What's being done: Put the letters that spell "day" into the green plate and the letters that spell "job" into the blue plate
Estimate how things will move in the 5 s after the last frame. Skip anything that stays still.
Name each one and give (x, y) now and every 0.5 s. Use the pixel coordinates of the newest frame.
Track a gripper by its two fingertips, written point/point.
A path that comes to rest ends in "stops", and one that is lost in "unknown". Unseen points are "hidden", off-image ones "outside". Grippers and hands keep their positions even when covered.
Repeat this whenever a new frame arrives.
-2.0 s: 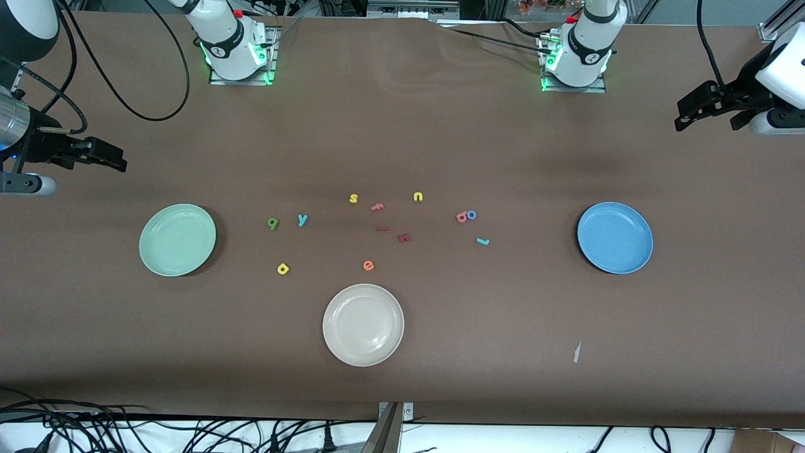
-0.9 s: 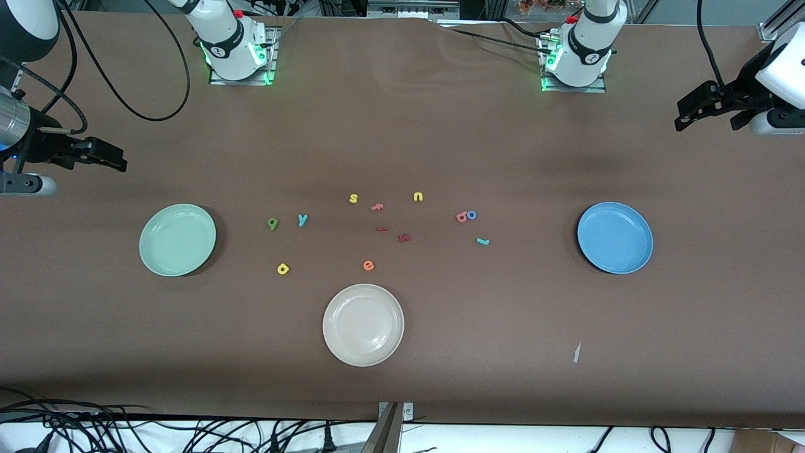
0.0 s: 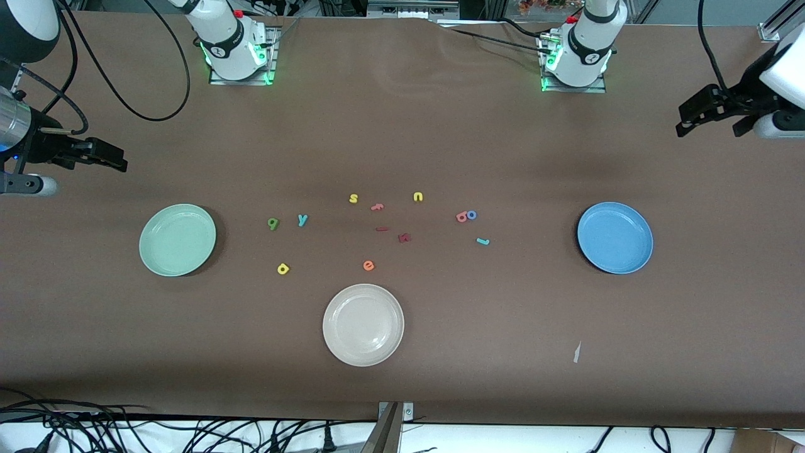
robot's left gripper: (680, 132)/(732, 132) (680, 148)/(732, 148) (672, 146)/(724, 148) (669, 144)/(721, 145) (661, 141)/(712, 144) (660, 141)/(712, 144) (651, 142)/(702, 145) (646, 143)/(696, 146) (655, 145)/(705, 147) (653, 145)/(703, 147) (630, 146)/(679, 150)

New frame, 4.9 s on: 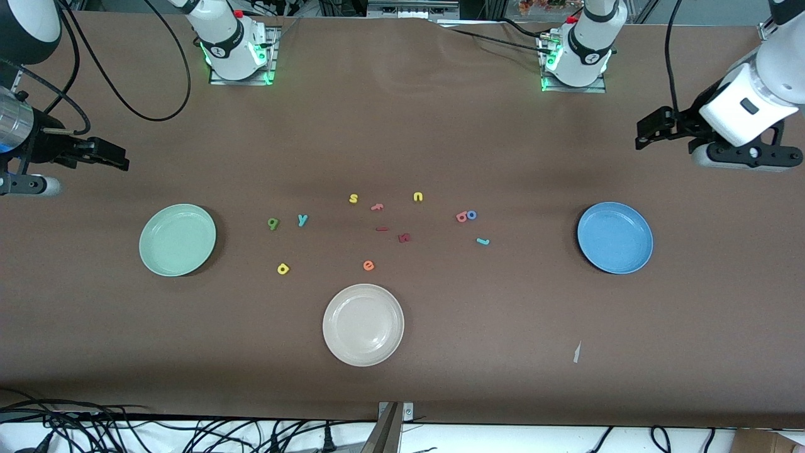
robot's left gripper: (638, 144)/(686, 148) (641, 145)/(690, 149) (648, 144)/(699, 147) (648, 144)/(699, 147) (648, 144)/(699, 147) (648, 144)/(699, 147) (648, 144)/(699, 147) (649, 144)/(700, 147) (640, 155)/(689, 157) (597, 173)/(642, 174) (558, 197)/(599, 197)
robot's right gripper: (78, 164)/(125, 166) (78, 164)/(125, 166) (79, 162)/(126, 164) (79, 162)/(126, 164) (80, 162)/(127, 164) (81, 161)/(128, 163) (85, 160)/(131, 162) (89, 166)/(135, 168) (108, 173)/(152, 174) (140, 176)/(182, 178) (189, 190)/(227, 192)

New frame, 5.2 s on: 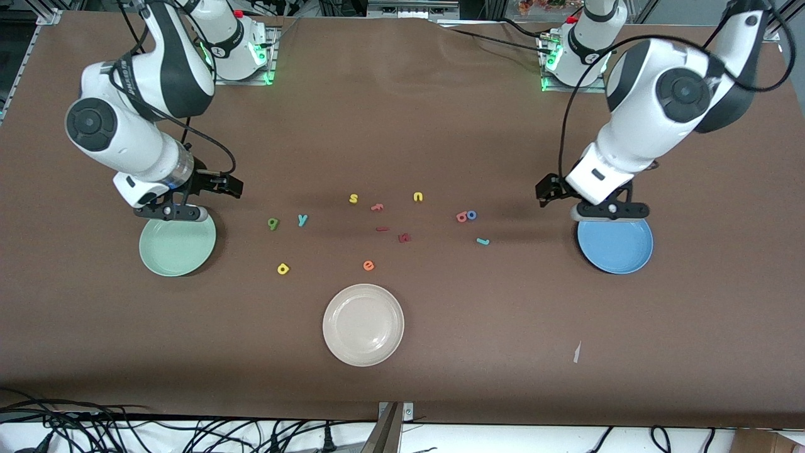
robot's left gripper: (542, 202)/(582, 203) (506, 223)/(542, 226) (488, 219)/(522, 223) (475, 227)/(507, 232) (466, 233)/(497, 238) (469, 237)/(498, 242) (468, 237)/(493, 242) (473, 239)/(488, 242) (476, 241)/(489, 244) (513, 248)/(527, 249) (572, 231)/(587, 234)
robot's right gripper: (200, 192)/(237, 195) (220, 209)/(253, 213) (250, 216)/(281, 222) (254, 218)/(283, 226) (258, 218)/(284, 226) (262, 219)/(282, 225) (267, 221)/(278, 225) (268, 222)/(277, 225) (261, 225)/(270, 228) (228, 228)/(238, 230) (185, 232)/(195, 232)

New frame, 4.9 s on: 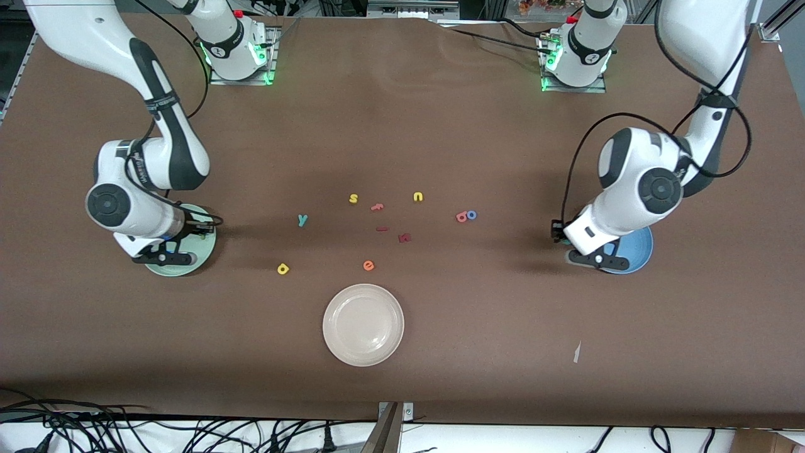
robot's left gripper: (557, 238)/(572, 240) (610, 220)/(624, 224) (622, 222)/(636, 226) (619, 223)/(641, 228) (580, 225)/(606, 233) (501, 212)/(531, 224) (464, 196)/(493, 211) (464, 196)/(489, 213) (459, 198)/(482, 215) (462, 203)/(476, 214) (459, 205)/(477, 219)
robot's right gripper: (195, 231)/(206, 231) (178, 234)/(202, 234) (226, 226)/(258, 233) (267, 219)/(298, 229) (282, 216)/(311, 226) (286, 213)/(312, 222) (292, 215)/(309, 221) (297, 218)/(305, 220) (297, 218)/(305, 221) (275, 223)/(283, 226) (219, 229)/(228, 230)

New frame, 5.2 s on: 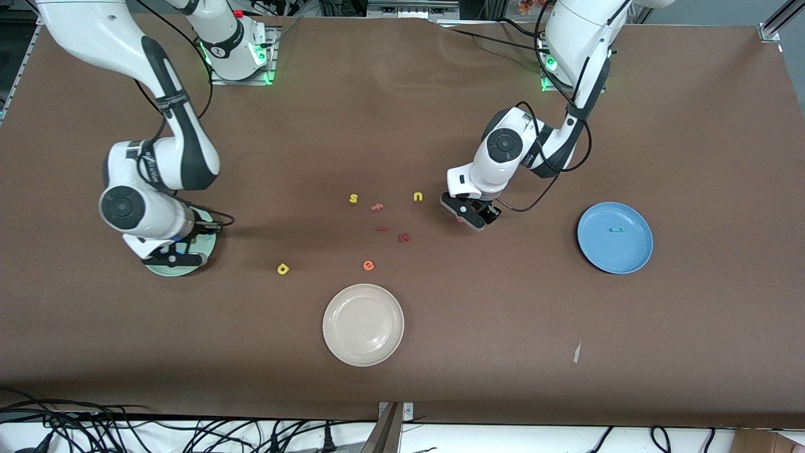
robot's left gripper: (459, 205)/(477, 219) (465, 212)/(473, 218) (485, 227)/(493, 233) (549, 239)/(559, 244) (601, 238)/(613, 245) (590, 234)/(613, 248) (513, 220)/(538, 234) (462, 204)/(486, 218) (451, 208)/(475, 222) (448, 214)/(471, 227) (453, 218)/(469, 227)
robot's right gripper: (201, 230)/(210, 231) (159, 231)/(178, 230) (184, 237)/(218, 237) (224, 242)/(257, 248) (252, 255)/(283, 265) (264, 259)/(293, 270) (267, 262)/(294, 272) (272, 264)/(291, 272) (277, 266)/(289, 271) (281, 267)/(290, 271) (266, 262)/(276, 264)

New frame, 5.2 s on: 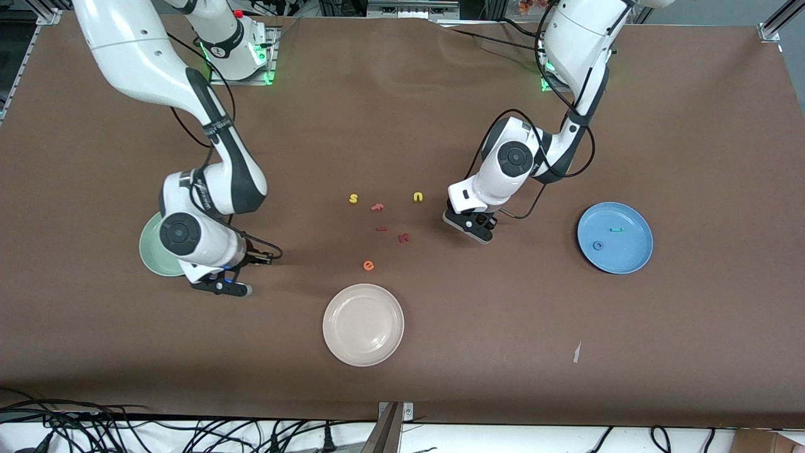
coral letter b: hidden hidden (540, 245) (605, 246) stops
robot's left gripper: (456, 221)/(466, 227) (464, 229)/(474, 234) (536, 245)/(547, 251) (600, 243)/(610, 249) (605, 235)/(615, 241) (611, 230)/(637, 243) (627, 228)/(662, 244) (669, 181)/(712, 202) (677, 133)/(732, 149) (671, 135)/(726, 145) (665, 138)/(718, 142)
robot's right gripper: (253, 258)/(263, 260) (210, 238)/(221, 239) (189, 233)/(203, 232) (174, 225)/(209, 224) (155, 208)/(194, 206) (133, 188)/(177, 184) (126, 170)/(170, 166) (83, 143)/(128, 140) (76, 146)/(124, 145) stops

